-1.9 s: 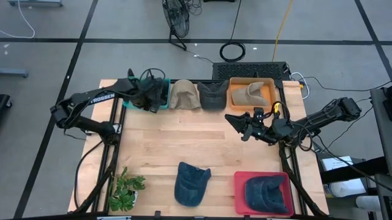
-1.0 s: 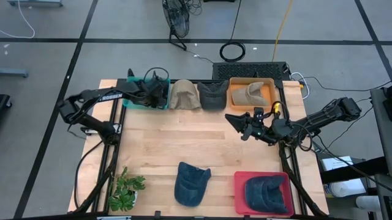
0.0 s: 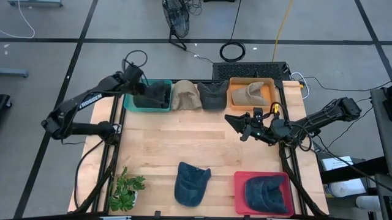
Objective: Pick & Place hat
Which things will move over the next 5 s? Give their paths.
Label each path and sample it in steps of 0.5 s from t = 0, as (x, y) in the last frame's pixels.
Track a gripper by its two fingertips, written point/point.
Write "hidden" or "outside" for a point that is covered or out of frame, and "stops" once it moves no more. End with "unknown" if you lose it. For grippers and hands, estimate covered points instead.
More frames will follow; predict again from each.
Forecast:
robot's left gripper: (142, 89)/(145, 89) (146, 96)/(149, 96) (147, 94)/(150, 94) (152, 81)/(155, 81) (152, 90)/(155, 91) (155, 86)/(158, 86) (162, 94)/(165, 95) (172, 106)/(175, 108) (170, 108)/(173, 109) stops
robot's right gripper: (225, 117)/(225, 116) (225, 116)/(225, 115) (225, 116)/(225, 115) (225, 116)/(225, 115) (225, 116)/(225, 115) (225, 112)/(226, 111) (227, 100)/(227, 99) stops

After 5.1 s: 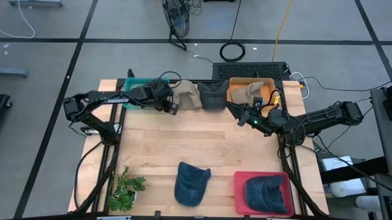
robot's left gripper: (168, 107)/(171, 108) (168, 100)/(170, 101) (171, 107)/(173, 108) (177, 101)/(178, 101) (176, 95)/(177, 96) (176, 88)/(177, 89) (177, 84)/(177, 85) (178, 86)/(178, 87) (175, 80)/(175, 81) (174, 85)/(176, 87) (182, 90)/(184, 92)
robot's right gripper: (225, 102)/(225, 102) (223, 109)/(223, 108) (220, 124)/(220, 123) (220, 121)/(220, 119) (221, 116)/(221, 114) (217, 102)/(218, 101) (201, 91)/(202, 91) (197, 86)/(198, 86) (195, 79)/(197, 80) (205, 85)/(207, 84) (215, 84)/(217, 82)

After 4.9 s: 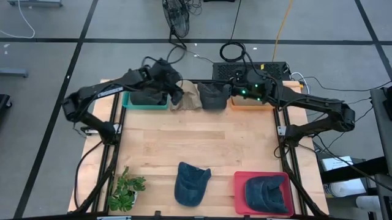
beige cap: (186, 95) (186, 95) (186, 96) (186, 96) (187, 97) (190, 98) (194, 100) (204, 117) (219, 131) (225, 133) (224, 133)
robot's left gripper: (182, 90)/(184, 93) (175, 92)/(180, 98) (176, 93)/(181, 98) (176, 93)/(178, 95) (178, 96)/(178, 96) (179, 93)/(179, 93) (187, 97)/(187, 98) (196, 113)/(197, 113) (218, 128)/(219, 128) (216, 121)/(219, 121) (193, 90)/(195, 91)
robot's right gripper: (214, 83)/(217, 82) (214, 88)/(217, 87) (214, 95)/(216, 93) (214, 95)/(216, 93) (214, 95)/(217, 93) (220, 88)/(223, 86) (223, 93)/(225, 92) (232, 102)/(235, 100) (237, 120)/(240, 117) (239, 121)/(243, 119) (223, 129)/(226, 129)

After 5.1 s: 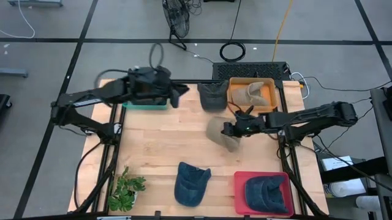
beige cap: (224, 133) (224, 133) (224, 133) (224, 133) (225, 133) (226, 129) (224, 119) (229, 97) (240, 90) (244, 93) (247, 93)
robot's left gripper: (188, 86)/(190, 88) (174, 85)/(176, 87) (175, 87)/(177, 90) (175, 88)/(176, 91) (175, 89)/(177, 92) (175, 89)/(177, 92) (175, 88)/(177, 91) (176, 88)/(177, 90) (176, 88)/(177, 90) (174, 91)/(176, 93) (173, 92)/(176, 94)
robot's right gripper: (221, 131)/(225, 132) (219, 127)/(224, 126) (220, 130)/(227, 130) (219, 130)/(226, 130) (223, 132)/(227, 132) (224, 134)/(224, 134) (224, 120)/(224, 120) (229, 93)/(229, 93) (238, 87)/(238, 87) (242, 95)/(242, 95) (247, 88)/(247, 88)

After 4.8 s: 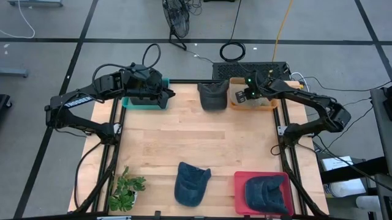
robot's right gripper: (246, 93)/(246, 93) (243, 86)/(243, 86) (251, 96)/(251, 96) (252, 90)/(252, 90) (252, 91)/(258, 90) (256, 92)/(260, 93) (257, 90)/(262, 91) (257, 93)/(258, 93) (262, 91)/(262, 91) (258, 87)/(258, 87) (241, 88)/(241, 88)

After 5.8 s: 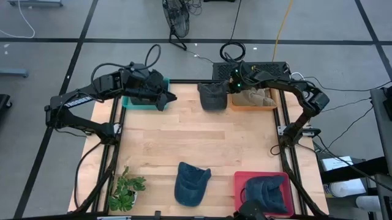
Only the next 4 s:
robot's left gripper: (176, 96)/(177, 98) (176, 97)/(177, 99) (174, 92)/(176, 94) (174, 93)/(175, 95) (172, 95)/(174, 97) (172, 93)/(174, 95) (172, 89)/(174, 91) (174, 100)/(175, 102) (174, 104)/(175, 106)
robot's right gripper: (226, 90)/(226, 90) (237, 86)/(237, 86) (247, 97)/(247, 97) (251, 95)/(251, 95) (255, 97)/(256, 97) (241, 80)/(244, 81) (233, 100)/(235, 100) (223, 119)/(225, 119) (210, 127)/(211, 126)

